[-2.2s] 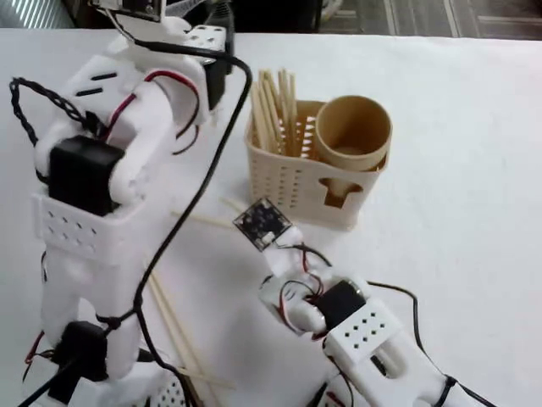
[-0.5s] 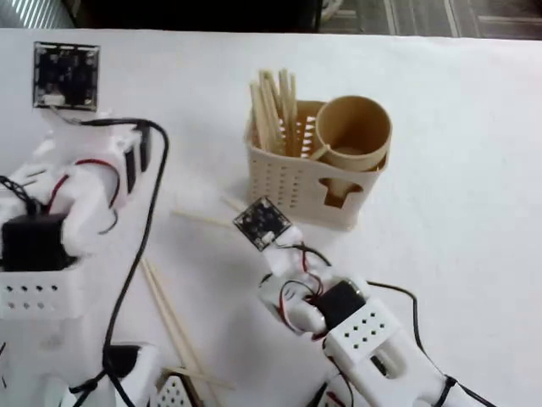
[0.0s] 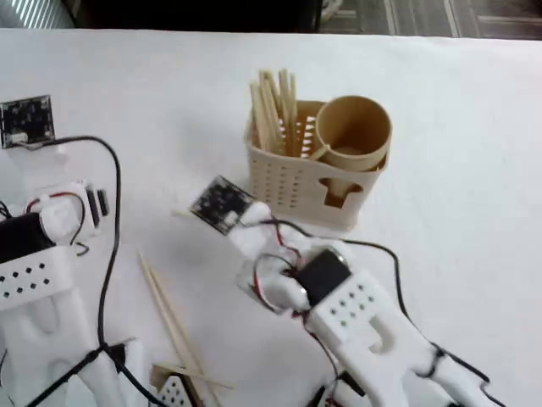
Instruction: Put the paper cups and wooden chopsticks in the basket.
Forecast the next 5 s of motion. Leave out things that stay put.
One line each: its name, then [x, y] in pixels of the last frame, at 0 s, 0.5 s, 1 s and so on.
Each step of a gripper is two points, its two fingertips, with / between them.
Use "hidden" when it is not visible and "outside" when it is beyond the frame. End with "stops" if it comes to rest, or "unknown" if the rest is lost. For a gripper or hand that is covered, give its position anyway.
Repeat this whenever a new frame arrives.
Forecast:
wooden chopstick: [244, 227] [244, 227] [244, 227] [244, 227] hidden hidden [225, 198] [246, 80] [283, 46] [288, 88] [302, 134]
left gripper: [68, 222]/[97, 214] [76, 249]/[102, 241] stops
right gripper: [247, 276]/[266, 257] [206, 254]/[224, 235] [212, 244]/[229, 223] [213, 235]/[230, 215] [223, 227]/[229, 220] [218, 227]/[224, 220] [216, 195]/[223, 189] [243, 86]/[253, 82] [276, 45]/[288, 43] [259, 125]/[274, 119] [235, 219]/[254, 203]

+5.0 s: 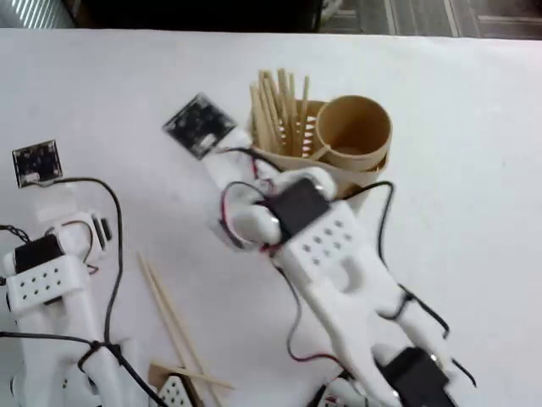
wooden chopstick: hidden [275, 258] hidden hidden hidden [261, 107] [281, 106] [285, 125] [286, 133] stops
left gripper: [76, 249]/[102, 241] [75, 249]/[101, 241] [73, 250]/[99, 242] [73, 250]/[99, 242] [73, 250]/[99, 242] [73, 250]/[99, 242] [70, 247]/[96, 239] [64, 243]/[91, 234] [72, 251]/[99, 245] [124, 276]/[150, 279] [141, 276]/[167, 281]
right gripper: [235, 219]/[254, 203] [233, 247]/[252, 230] [238, 242]/[252, 229] [227, 229]/[234, 223] [209, 150]/[218, 144] [242, 78]/[253, 74] [260, 122]/[273, 114] [256, 215]/[275, 202] [265, 257]/[286, 243] [305, 235]/[329, 226] [315, 227]/[340, 219]

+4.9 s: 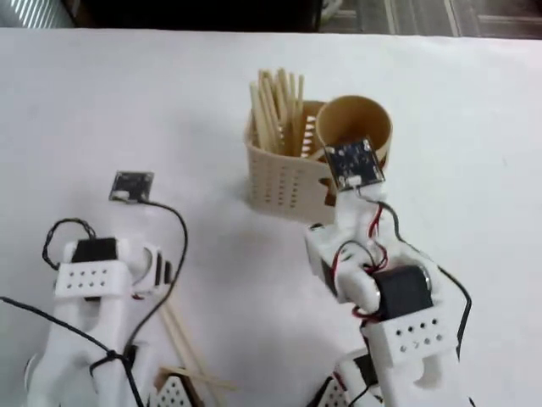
wooden chopstick: [170, 326] [170, 326] [170, 326] [164, 303] [153, 248] [141, 192] [173, 72] [247, 47] [266, 98] [284, 148] [291, 169]
wooden chopstick: [185, 336] [185, 336] [182, 335] [171, 317] [159, 280] stops
wooden chopstick: [154, 365] [154, 365] [155, 366] [153, 347] [151, 317] [180, 360] [179, 370] stops
left gripper: [138, 276]/[164, 281] [145, 281]/[171, 286] [145, 285]/[168, 290] [148, 259]/[163, 263] [145, 199]/[153, 200] [132, 141]/[140, 141] [156, 21]/[164, 19] [232, 0]/[240, 0] [190, 18]/[206, 16] [148, 35]/[171, 31] [134, 97]/[160, 95]
right gripper: [315, 227]/[340, 220] [315, 226]/[340, 218] [315, 226]/[340, 218] [315, 226]/[341, 218] [316, 226]/[341, 218] [316, 226]/[341, 218] [326, 220]/[351, 215] stops

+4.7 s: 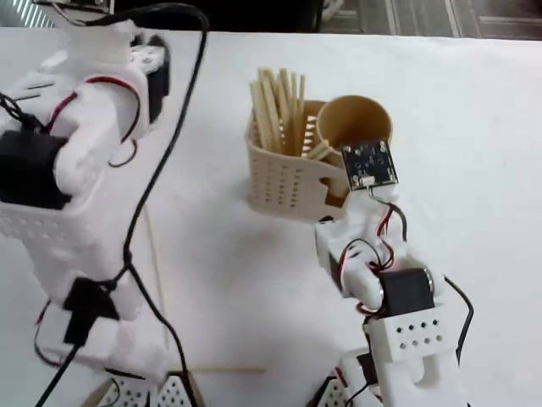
wooden chopstick: [159, 280] [159, 280] [159, 280] [159, 280] [155, 278] [170, 204] [190, 111] [231, 53] [282, 99] [292, 171] [292, 171]
left gripper: [131, 42]/[158, 37] [136, 134]/[161, 133] [141, 226]/[165, 228] [146, 246]/[169, 250] [151, 248]/[163, 250] [166, 170]/[175, 170] [182, 72]/[191, 71] [223, 12]/[231, 11] [268, 15]/[283, 17] [189, 15]/[216, 16] [36, 49]/[51, 41]
right gripper: [324, 219]/[350, 214] [324, 219]/[350, 214] [324, 219]/[350, 214] [324, 219]/[350, 214] [324, 219]/[350, 214] [327, 217]/[353, 213] [331, 216]/[357, 212] [334, 215]/[359, 211] [334, 215]/[359, 211] [328, 216]/[353, 211] [287, 248]/[310, 237]

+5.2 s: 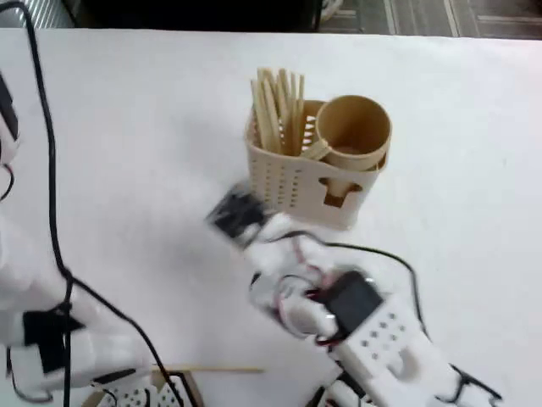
left gripper: [0, 89]/[0, 76] [0, 182]/[14, 168] [0, 188]/[15, 174] stops
right gripper: [255, 278]/[274, 261] [207, 373]/[214, 349] [206, 378]/[213, 356] [206, 380]/[213, 359] [207, 377]/[214, 357] [211, 362]/[219, 342] [210, 374]/[217, 355] [209, 378]/[215, 360] [209, 378]/[214, 362] stops

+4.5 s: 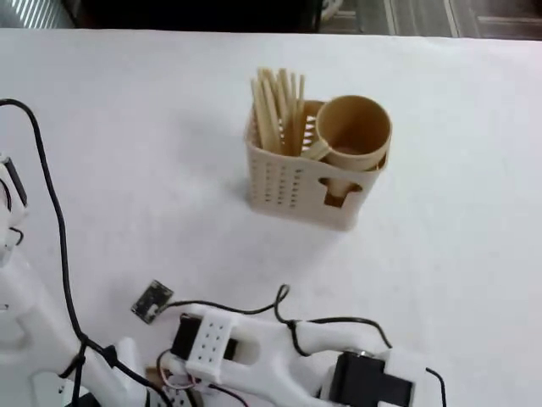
wooden chopstick: [179, 370] [178, 369] [177, 367] [176, 366] [176, 366] [175, 365] [175, 360] [177, 334] [179, 309] [174, 237] [236, 106]
left gripper: [0, 192]/[15, 177] [0, 192]/[15, 177] [0, 192]/[15, 177] [0, 192]/[15, 177] [0, 192]/[15, 177] [0, 192]/[15, 177] [0, 192]/[15, 177] [0, 192]/[15, 177] [0, 192]/[15, 177] [0, 192]/[15, 177] [10, 188]/[37, 177]
right gripper: [208, 378]/[213, 365] [209, 377]/[214, 365] [210, 376]/[214, 366] [211, 376]/[214, 367] [215, 377]/[218, 368] [220, 377]/[223, 369] [224, 374]/[227, 366] [227, 353]/[230, 345] [230, 332]/[234, 324] [218, 296]/[224, 290] [240, 188]/[252, 185]

